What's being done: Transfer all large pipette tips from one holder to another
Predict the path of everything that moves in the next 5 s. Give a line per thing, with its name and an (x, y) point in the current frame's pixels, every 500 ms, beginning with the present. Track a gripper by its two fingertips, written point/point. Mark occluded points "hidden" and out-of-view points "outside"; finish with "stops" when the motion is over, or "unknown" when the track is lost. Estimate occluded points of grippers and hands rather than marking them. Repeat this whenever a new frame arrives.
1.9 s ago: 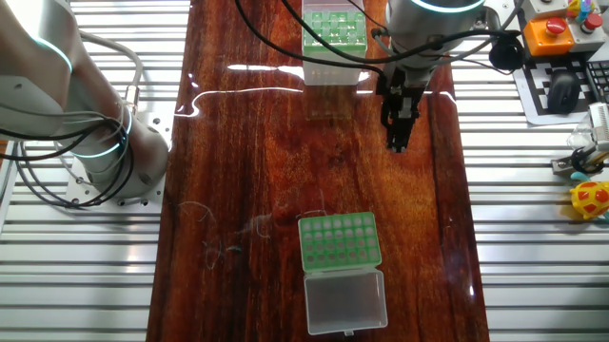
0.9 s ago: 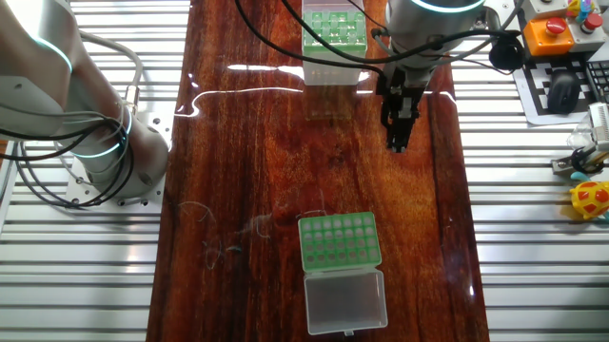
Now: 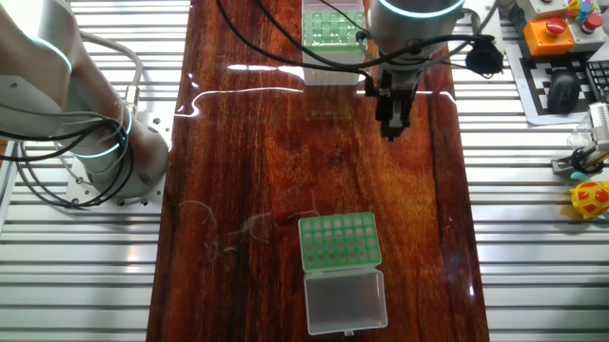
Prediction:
gripper: (386, 108)/(387, 138) (387, 120)/(387, 128) (388, 124)/(388, 124) (387, 124)/(387, 124) (387, 124)/(387, 124) (387, 124)/(387, 124) (387, 124)/(387, 124) (385, 91)/(385, 91) (381, 77)/(381, 77) (380, 78)/(380, 78) (374, 43)/(374, 43)

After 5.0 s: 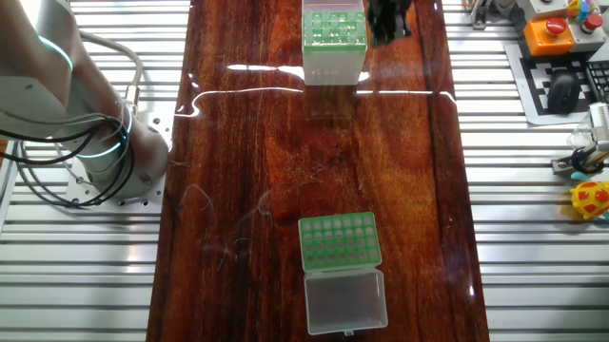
gripper: (375, 48)/(375, 48) (372, 38)/(372, 38) (371, 34)/(371, 34) (366, 11)/(369, 19) (364, 7)/(366, 15) (365, 7)/(367, 15) (362, 7)/(363, 16) (356, 7)/(357, 15) (355, 7)/(357, 15) (349, 4)/(350, 12) (347, 5)/(348, 13)

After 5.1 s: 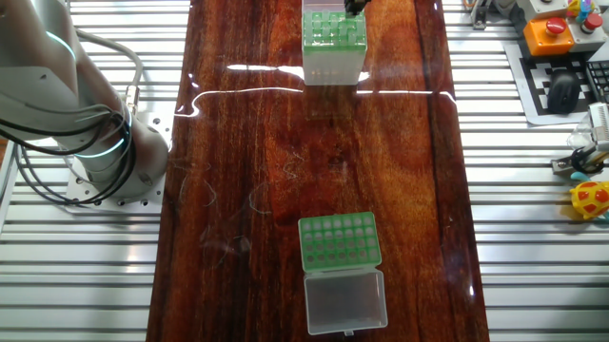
large clear pipette tip: (349, 36) (349, 36) (349, 36) (349, 36) (349, 32) (351, 28) (350, 20) (348, 12) (348, 10) stops
gripper: (347, 8)/(348, 16) (348, 9)/(349, 18) (349, 10)/(350, 18) (349, 10)/(350, 17) (350, 11)/(351, 14) (352, 3)/(353, 7) outside outside stops

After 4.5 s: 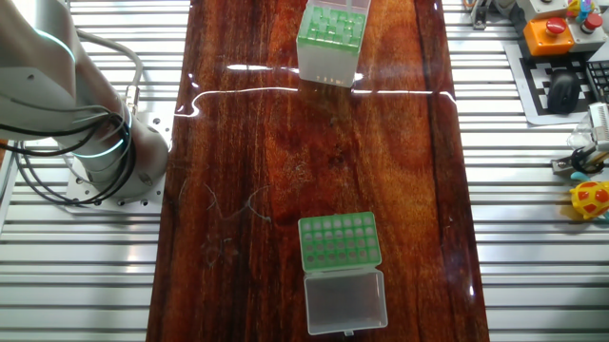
large clear pipette tip: (347, 10) (345, 8) (343, 6) (341, 5) (340, 3) (338, 3) (339, 18) (342, 31) (344, 47) (350, 75) (353, 90)
gripper: outside outside outside outside outside outside outside (339, 4)/(341, 8) (340, 15)/(343, 19) (344, 53)/(346, 58) (345, 50)/(347, 54)

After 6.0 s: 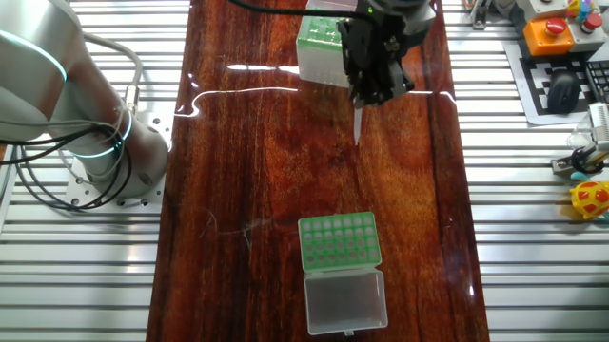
large clear pipette tip: (358, 119) (355, 137) (350, 171) (347, 182) (348, 184) (348, 184) (349, 194) (355, 220) (360, 207) (362, 194) (362, 196)
gripper: (356, 98)/(359, 103) (355, 107)/(358, 111) (344, 164)/(347, 169) (346, 165)/(349, 170) (344, 166)/(347, 171) (347, 167)/(350, 172) (346, 177)/(349, 182) (351, 206)/(354, 212) (359, 197)/(363, 202) (360, 176)/(364, 181) (360, 178)/(363, 183)

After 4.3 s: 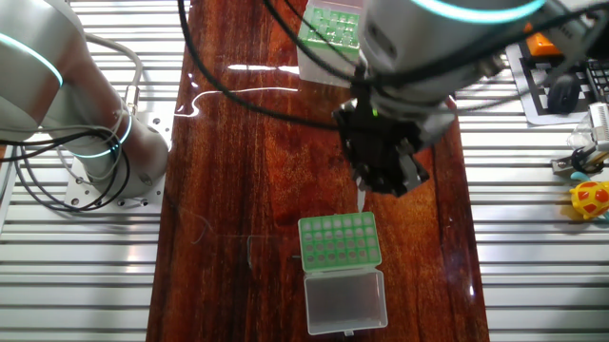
large clear pipette tip: (362, 194) (362, 195) (362, 197) (363, 199) (374, 239) (374, 242) (376, 237) (379, 235) stops
gripper: (359, 178)/(363, 183) (360, 178)/(363, 183) (360, 178)/(363, 183) (361, 181)/(364, 186) (369, 224)/(374, 230) (373, 231)/(378, 236) (378, 227)/(381, 232) (383, 224)/(386, 230) stops

